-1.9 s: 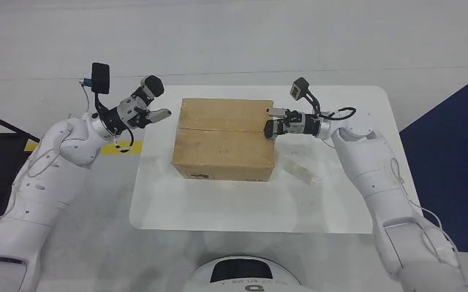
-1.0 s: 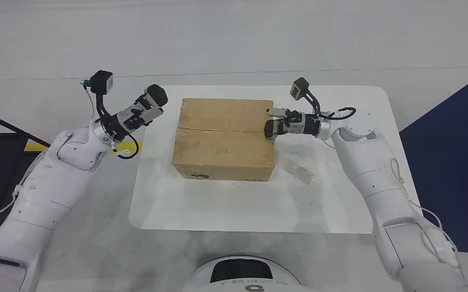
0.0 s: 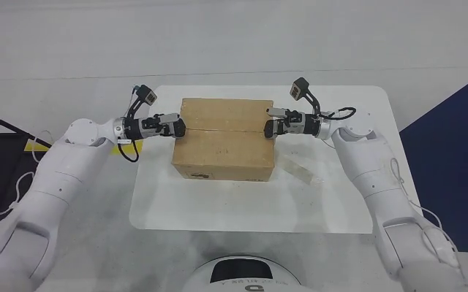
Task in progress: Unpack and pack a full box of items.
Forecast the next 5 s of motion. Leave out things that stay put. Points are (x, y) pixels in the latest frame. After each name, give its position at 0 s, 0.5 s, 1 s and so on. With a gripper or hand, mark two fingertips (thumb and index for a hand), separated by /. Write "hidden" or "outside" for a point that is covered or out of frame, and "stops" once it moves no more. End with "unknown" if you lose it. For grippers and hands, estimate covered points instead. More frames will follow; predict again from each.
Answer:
clear tape strip: (296, 169) (296, 169) (296, 170) (296, 170) (295, 168) (292, 159) (288, 141) (288, 125) (293, 120) (288, 120) (271, 128)
robot's left gripper: (185, 126)/(177, 115) (187, 124)/(181, 111) (190, 125)/(186, 112) stops
robot's right gripper: (267, 110)/(263, 128) (267, 110)/(263, 128) (289, 104)/(274, 116) (319, 104)/(298, 115) (291, 148)/(299, 138) (273, 153)/(299, 140) (267, 147)/(294, 135) (270, 130)/(295, 124) (284, 122)/(306, 120) (280, 124)/(306, 116) (232, 137)/(265, 120)

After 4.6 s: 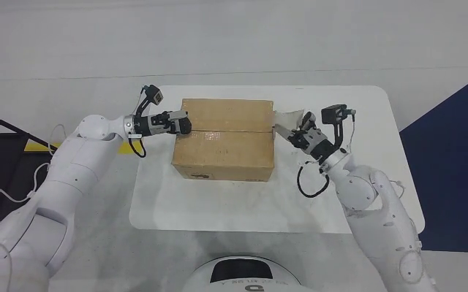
clear tape strip: (287, 120) (267, 130) (246, 140) (245, 141) (245, 142) (244, 140) stops
robot's right gripper: (272, 127)/(301, 115) (219, 138)/(253, 121) (191, 127)/(231, 103) (268, 118)/(292, 110) (275, 119)/(292, 128) (263, 122)/(273, 138) (268, 108)/(271, 127) (259, 108)/(265, 127) (255, 105)/(262, 126) (249, 104)/(257, 127) (248, 106)/(257, 130)

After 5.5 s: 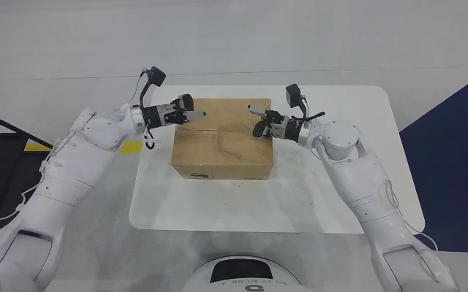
clear tape strip: (244, 137) (244, 137) (244, 138) (243, 139) (240, 138) (230, 132) (224, 130) (224, 130) (224, 128) (223, 124) (223, 123)
robot's left gripper: (192, 101)/(204, 114) (201, 108)/(227, 141) (191, 103)/(221, 133) (165, 85)/(203, 110) (196, 114)/(227, 138) (171, 95)/(210, 120) (126, 79)/(175, 97) (162, 108)/(183, 118) (162, 117)/(195, 141) (112, 83)/(160, 96) (143, 107)/(137, 89)

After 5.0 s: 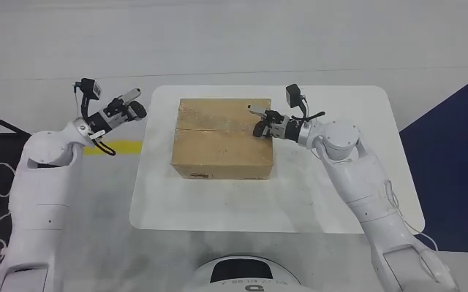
robot's left gripper: (143, 107)/(137, 89) (159, 121)/(156, 98) (176, 117)/(177, 103) (174, 109)/(175, 107) (174, 109)/(174, 109) (169, 114)/(169, 114) (167, 117)/(167, 117) (170, 122)/(171, 122) (166, 126)/(166, 126) stops

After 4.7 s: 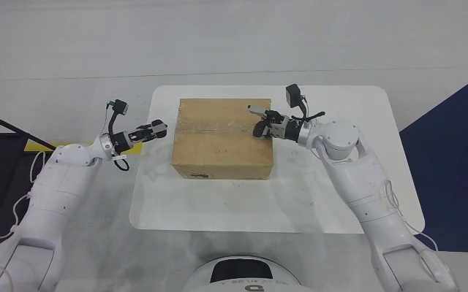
robot's left gripper: (166, 125)/(167, 124) (165, 124)/(165, 124) (165, 124)/(165, 124) (160, 124)/(160, 124) (160, 122)/(160, 122) (156, 120)/(156, 120) (153, 113)/(152, 112) (147, 116)/(140, 115) (142, 117)/(134, 116) (138, 118)/(129, 116) (135, 120)/(126, 118)
robot's right gripper: (248, 106)/(257, 130) (248, 106)/(257, 130) (248, 106)/(257, 130) (248, 106)/(257, 130) (254, 104)/(258, 125) (251, 103)/(256, 126) (240, 104)/(251, 127) (226, 105)/(240, 128) (210, 105)/(228, 128) (197, 104)/(216, 129) (184, 101)/(202, 128)

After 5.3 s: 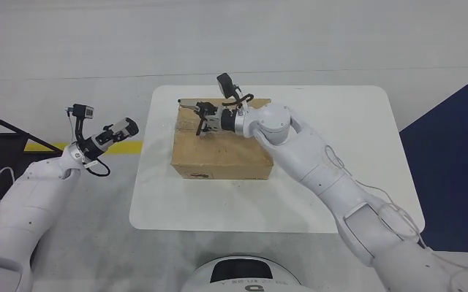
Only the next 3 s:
robot's right gripper: (178, 100)/(196, 126) (183, 97)/(198, 124) (162, 90)/(181, 118) (159, 99)/(182, 128) (172, 98)/(190, 127) (188, 104)/(206, 133) (243, 92)/(239, 123)

